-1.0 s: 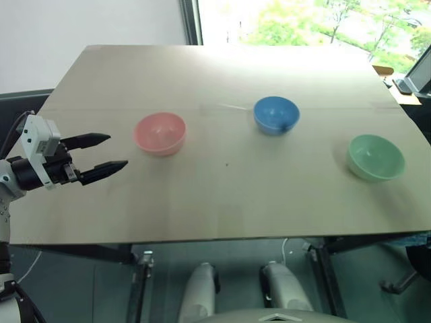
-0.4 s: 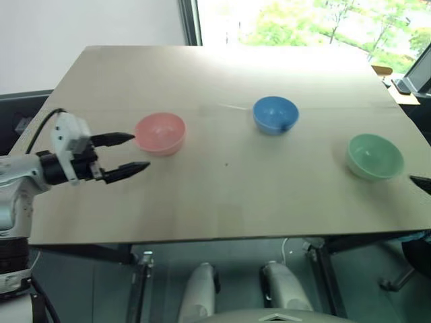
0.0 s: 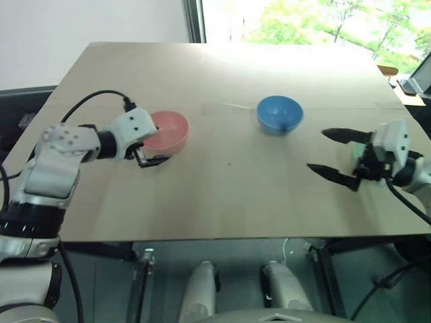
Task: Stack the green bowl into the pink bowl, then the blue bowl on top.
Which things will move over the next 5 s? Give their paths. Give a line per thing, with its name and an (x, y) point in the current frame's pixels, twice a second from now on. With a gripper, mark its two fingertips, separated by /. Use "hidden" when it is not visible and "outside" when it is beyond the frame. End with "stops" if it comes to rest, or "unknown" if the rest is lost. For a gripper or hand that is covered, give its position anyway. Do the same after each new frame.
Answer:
pink bowl: (164, 132) (168, 130) (195, 137) (245, 157) (244, 151) (242, 151) (241, 152) (238, 153) (234, 153) (229, 155) (240, 155)
green bowl: (379, 158) (384, 161) (385, 161) (383, 159) (383, 159) (380, 159) (337, 138) (245, 128) (229, 155) (223, 154) (238, 154)
left gripper: (159, 128)/(171, 157) (170, 133)/(179, 152) (198, 149)/(202, 159) (241, 169)/(236, 186) (225, 131)/(230, 161) (226, 133)/(229, 166) (216, 138)/(221, 170) (204, 140)/(214, 171) (201, 142)/(212, 172) (202, 142)/(214, 173) (197, 147)/(210, 177)
right gripper: (321, 131)/(306, 164) (301, 134)/(288, 168) (307, 134)/(292, 167) (319, 137)/(300, 168) (364, 140)/(334, 158) (365, 164)/(354, 169) (321, 146)/(309, 153) (244, 129)/(235, 142) (266, 105)/(253, 131) (275, 117)/(266, 136) (272, 127)/(266, 135)

